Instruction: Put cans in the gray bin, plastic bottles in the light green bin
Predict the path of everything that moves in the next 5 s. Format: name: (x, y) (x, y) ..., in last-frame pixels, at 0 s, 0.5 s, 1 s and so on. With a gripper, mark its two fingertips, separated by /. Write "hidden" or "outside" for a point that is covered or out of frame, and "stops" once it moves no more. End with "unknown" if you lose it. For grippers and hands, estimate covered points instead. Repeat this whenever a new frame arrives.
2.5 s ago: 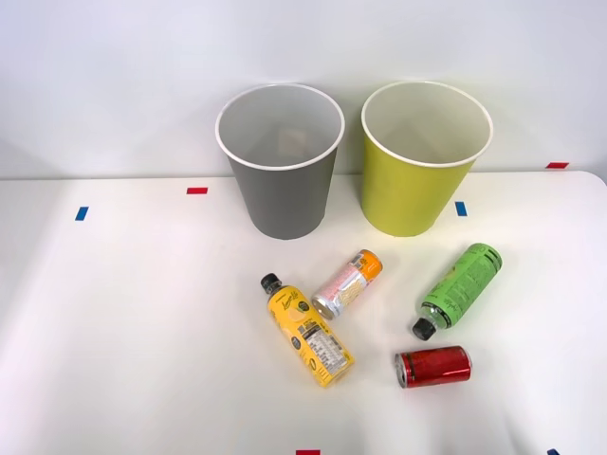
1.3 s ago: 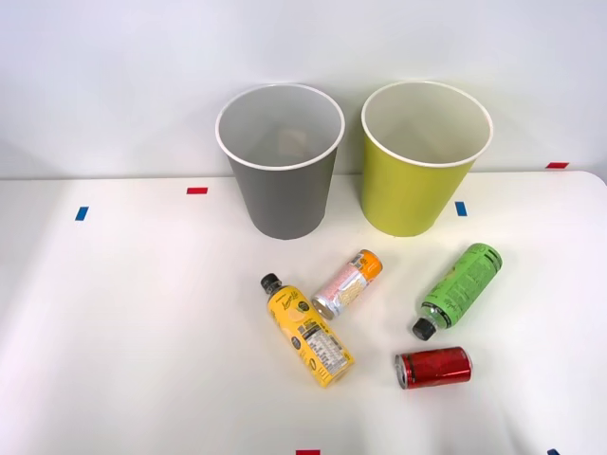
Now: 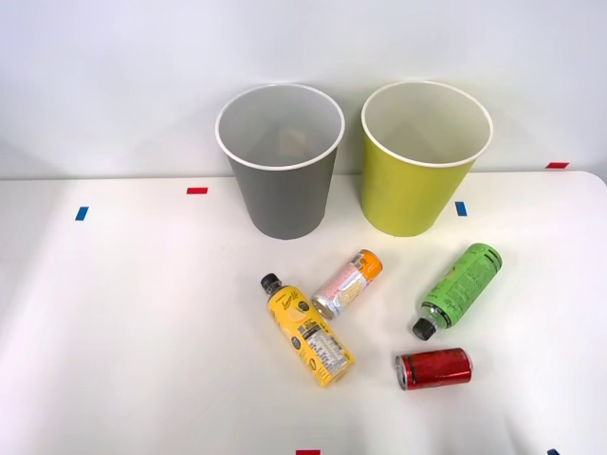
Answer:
robot's right gripper: outside outside (510, 439)/(572, 447) (498, 409)/(546, 439) (482, 379)/(514, 424) (481, 384)/(512, 439) (482, 384)/outside (466, 351)/(480, 426) (455, 332)/(468, 405) stops

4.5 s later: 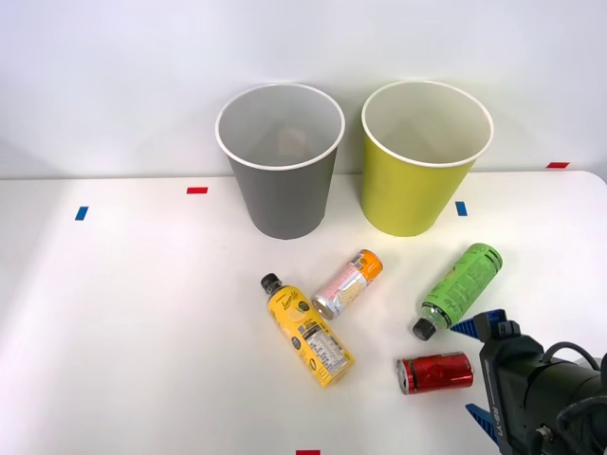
red soda can: (434, 373) (434, 369) (434, 370) (434, 371) (434, 373) (435, 374) (435, 377) (436, 375) (439, 366) (444, 349) (438, 310)
robot's right gripper: (456, 331)/(470, 403) (458, 335)/(471, 406) (453, 337)/(466, 406) (448, 339)/(461, 408) (445, 341)/(459, 409) (439, 343)/(454, 410) (438, 357)/(449, 396) (436, 365)/(443, 386) (440, 373)/(441, 374) (451, 343)/(452, 344) (436, 297)/(437, 297)

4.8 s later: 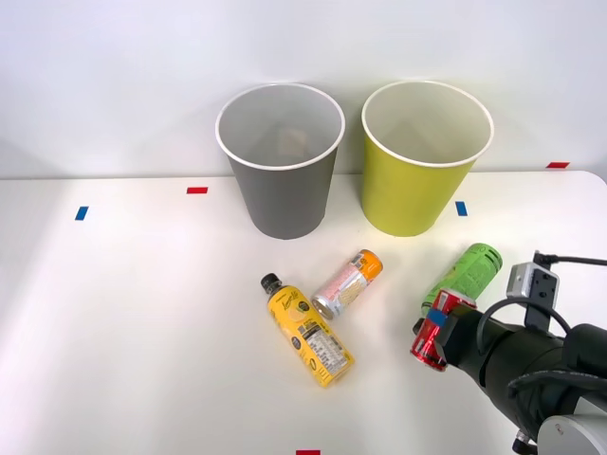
red soda can: (443, 330) (430, 280) (414, 225) (377, 145) (331, 78) (299, 64) (280, 68) hidden hidden hidden hidden
robot's right gripper: (445, 321)/(446, 321) (426, 260)/(427, 259) (412, 219)/(413, 219) (374, 142)/(375, 142) (328, 63)/(329, 63) (296, 54)/(297, 53) (270, 62)/(284, 58) (236, 60)/(301, 44) (278, 58)/(354, 41) (396, 121)/(473, 110) (492, 227)/(570, 230)

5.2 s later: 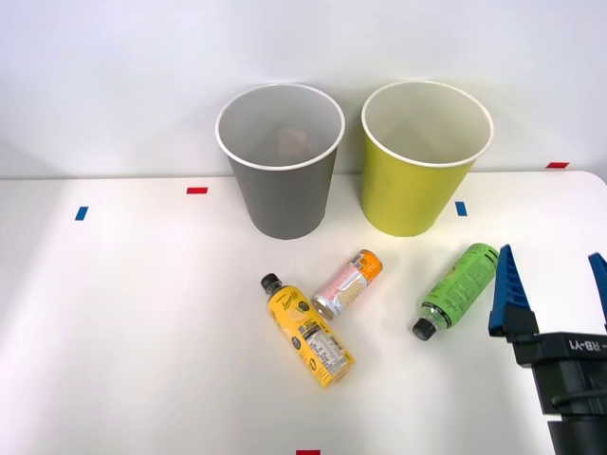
robot's right gripper: (511, 250)/(592, 257) (518, 287)/(599, 302) (514, 294)/(592, 309) (508, 342)/(589, 353) (486, 379)/(573, 384) (436, 410)/(517, 403) (432, 417)/(512, 410) stops

